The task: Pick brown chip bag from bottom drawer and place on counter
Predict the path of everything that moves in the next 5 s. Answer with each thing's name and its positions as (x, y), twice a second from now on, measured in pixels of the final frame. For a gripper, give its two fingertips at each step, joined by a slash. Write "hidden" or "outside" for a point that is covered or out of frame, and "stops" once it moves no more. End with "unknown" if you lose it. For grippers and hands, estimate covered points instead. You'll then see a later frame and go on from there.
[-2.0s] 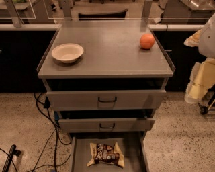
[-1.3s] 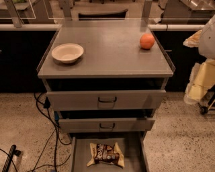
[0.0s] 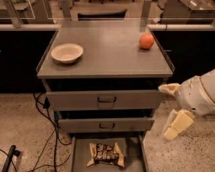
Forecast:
robot gripper: (159, 88)/(165, 139) (153, 98)/(156, 149) (147, 108)/(148, 158) (142, 119)/(140, 166) (137, 129)/(133, 168) (132, 139)/(127, 171) (130, 142)/(124, 171) (128, 140)/(121, 171) (127, 136)/(119, 171) (127, 132)/(120, 166) (126, 126)/(121, 158)

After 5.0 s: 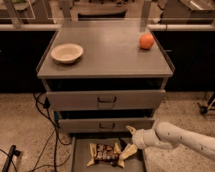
robot gripper: (126, 126)/(121, 158) (126, 129)/(121, 160) (127, 139)/(121, 168) (127, 145)/(119, 171) (124, 146)/(117, 171) (123, 147)/(115, 171) (122, 148)/(113, 171) (121, 146)/(110, 171) (119, 145)/(108, 171) (119, 147)/(108, 171) (116, 150)/(108, 168)

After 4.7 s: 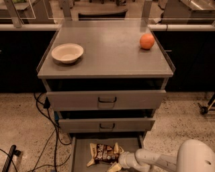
brown chip bag: (106, 155) (103, 157) (101, 158) (101, 157) (102, 153) (103, 149) (107, 148) (112, 147) (116, 144) (118, 143) (120, 145)
robot gripper: (119, 147)/(108, 171) (114, 152)/(109, 166) (112, 155)/(109, 162) (111, 155)/(109, 160) (112, 151)/(110, 155) (113, 146)/(112, 150) (117, 145)/(116, 149) (122, 143)/(121, 147) (127, 139)/(126, 143) (131, 138)/(130, 142) (135, 139)/(134, 144)

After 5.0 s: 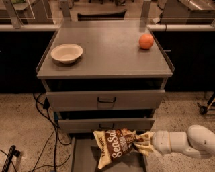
brown chip bag: (120, 145) (124, 143) (125, 137) (124, 124) (117, 101) (111, 80) (105, 64) (109, 61) (112, 57) (111, 52) (111, 47)
robot gripper: (135, 139)/(134, 144) (144, 136)/(143, 141) (149, 126)/(148, 132) (149, 109)/(147, 115) (141, 84)/(140, 91) (134, 63)/(132, 70) (127, 48)/(126, 55) (129, 48)/(128, 54) (131, 44)/(129, 51) (130, 40)/(129, 46) (129, 35)/(128, 41)

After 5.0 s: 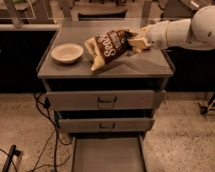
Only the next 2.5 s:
brown chip bag: (111, 47) (112, 49) (114, 50) (115, 52) stops
robot gripper: (129, 35)/(128, 41) (130, 39)/(129, 45) (132, 42)/(130, 48) (132, 45)/(130, 51) (132, 45)/(130, 51) (137, 40)/(127, 61)

